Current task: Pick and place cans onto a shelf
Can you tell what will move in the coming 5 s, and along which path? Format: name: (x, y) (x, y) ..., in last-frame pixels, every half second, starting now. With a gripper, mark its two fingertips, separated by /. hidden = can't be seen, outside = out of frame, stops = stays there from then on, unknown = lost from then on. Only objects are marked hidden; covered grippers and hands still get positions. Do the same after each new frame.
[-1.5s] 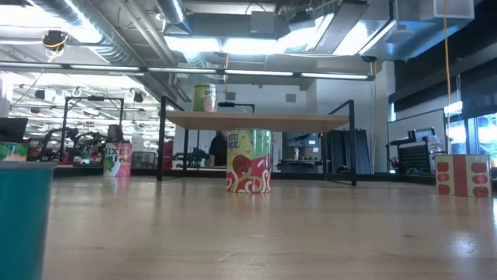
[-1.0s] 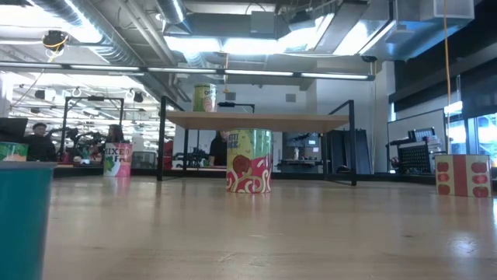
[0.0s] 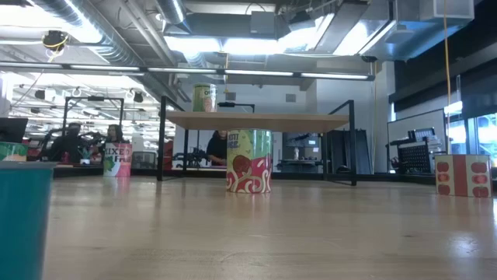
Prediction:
carrots can: hidden hidden hidden hidden hidden (1, 107) (35, 115) (76, 123) (116, 130) stops
robot's left gripper: outside outside outside outside outside outside (131, 70)/(131, 70) (137, 90)/(137, 90) (128, 103)/(128, 103) (124, 102)/(125, 99) (123, 101)/(124, 98)

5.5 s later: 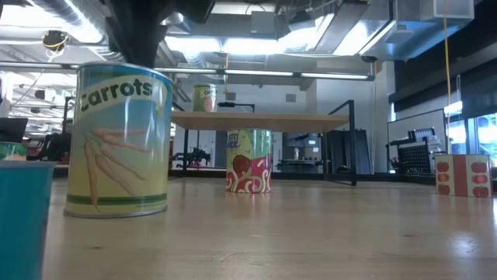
robot's left gripper: (151, 76)/(153, 72) (166, 34)/(168, 30) outside outside outside stops
robot's right gripper: outside outside outside outside outside outside outside outside (156, 59)/(140, 54) (160, 60)/(142, 56) (146, 52)/(129, 47)

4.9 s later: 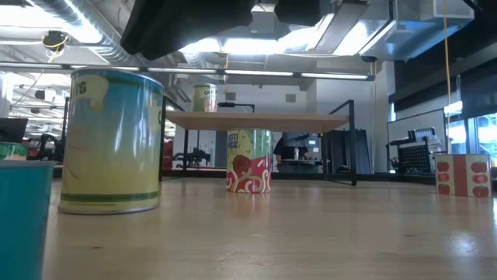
carrots can: (112, 141) (112, 141) (112, 141) (108, 141) (122, 114) (136, 86) (151, 59) (189, 38) (218, 47) (233, 73) (240, 84)
robot's right gripper: (146, 52)/(129, 48) (145, 64)/(132, 60) (150, 62)/(136, 60) (141, 90)/(127, 86) (128, 95)/(127, 94) (141, 58)/(141, 58) (160, 8)/(160, 8) outside (218, 16)/(218, 16) (232, 49)/(232, 49) (240, 62)/(240, 62)

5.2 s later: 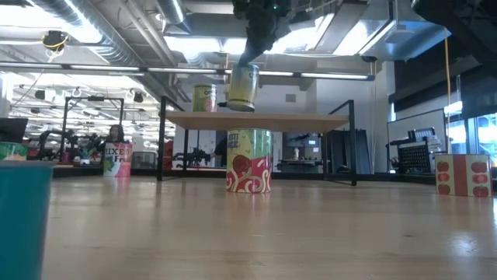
carrots can: (243, 88) (246, 91) (246, 92) (246, 93) (246, 93) (246, 93) (237, 92) (228, 91) (220, 91) (208, 90) (200, 90)
robot's right gripper: (240, 66)/(240, 66) (242, 70)/(243, 71) (242, 70)/(242, 71) (242, 70)/(242, 70) (255, 54)/(255, 54) (277, 88)/(277, 88) (258, 103)/(258, 103) (250, 99)/(250, 99) (235, 89)/(235, 89) (222, 91)/(222, 91) (214, 92)/(214, 92)

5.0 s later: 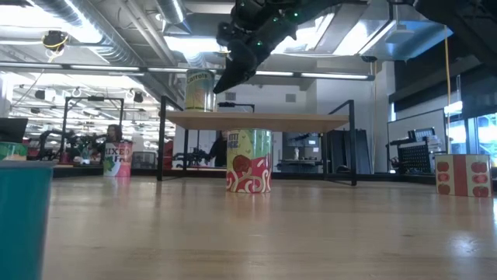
robot's left gripper: outside outside outside outside outside (151, 25)/(154, 24) (137, 56)/(141, 56) (126, 76)/(129, 76) (129, 110)/(132, 111) (130, 132)/(133, 133) (127, 135)/(130, 136)
robot's right gripper: (214, 92)/(214, 92) (219, 70)/(219, 70) (248, 26)/(248, 26) outside outside outside outside outside outside outside outside

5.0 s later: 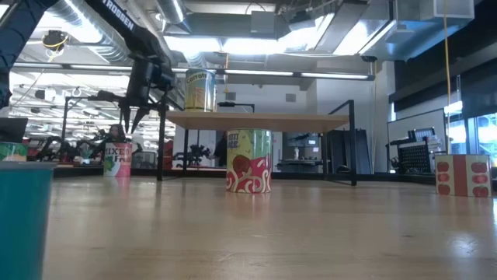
carrots can: (200, 90) (200, 90) (200, 90) (200, 90) (200, 90) (200, 90) (200, 90) (206, 90) (214, 90) stops
pink mixed fruit can: (117, 159) (117, 159) (117, 159) (117, 159) (117, 159) (115, 159) (114, 159) (115, 155) (116, 148) (106, 130) (95, 108)
wooden shelf with black frame: (257, 131) (257, 131) (257, 131) (257, 131) (257, 131) (257, 131) (257, 131) (264, 131) (275, 131) stops
robot's left gripper: (127, 135)/(130, 136) (127, 139)/(130, 139) (123, 150)/(126, 150) (128, 143)/(131, 143) (130, 145)/(133, 146) (120, 153)/(123, 153) (123, 153)/(123, 153) (129, 144)/(129, 144) (129, 134)/(129, 134) (114, 130)/(114, 130) (102, 96)/(102, 96)

